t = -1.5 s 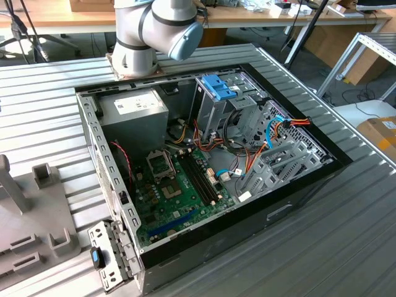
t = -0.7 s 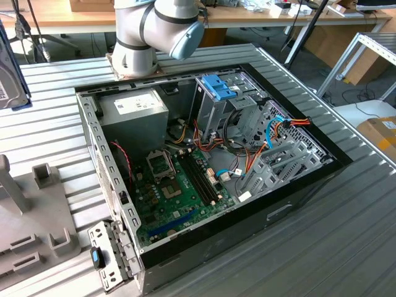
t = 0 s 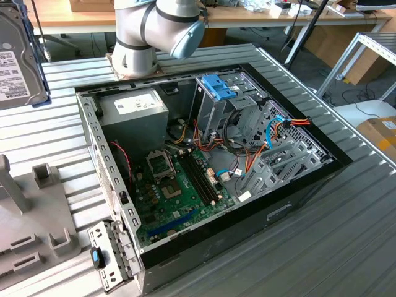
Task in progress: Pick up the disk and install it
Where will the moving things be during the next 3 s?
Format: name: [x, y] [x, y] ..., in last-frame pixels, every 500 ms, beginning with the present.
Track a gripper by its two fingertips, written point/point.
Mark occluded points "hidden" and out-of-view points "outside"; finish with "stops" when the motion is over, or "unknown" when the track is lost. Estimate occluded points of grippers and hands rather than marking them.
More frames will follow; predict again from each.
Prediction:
hard disk in blue caddy: [5, 59] [27, 56] [48, 54] [69, 51] [89, 50] [116, 48] [133, 46]
gripper: outside outside [22, 25]/[25, 36] [49, 23]/[53, 34] [80, 21]/[85, 32] [101, 20]/[107, 30] [124, 19]/[131, 29]

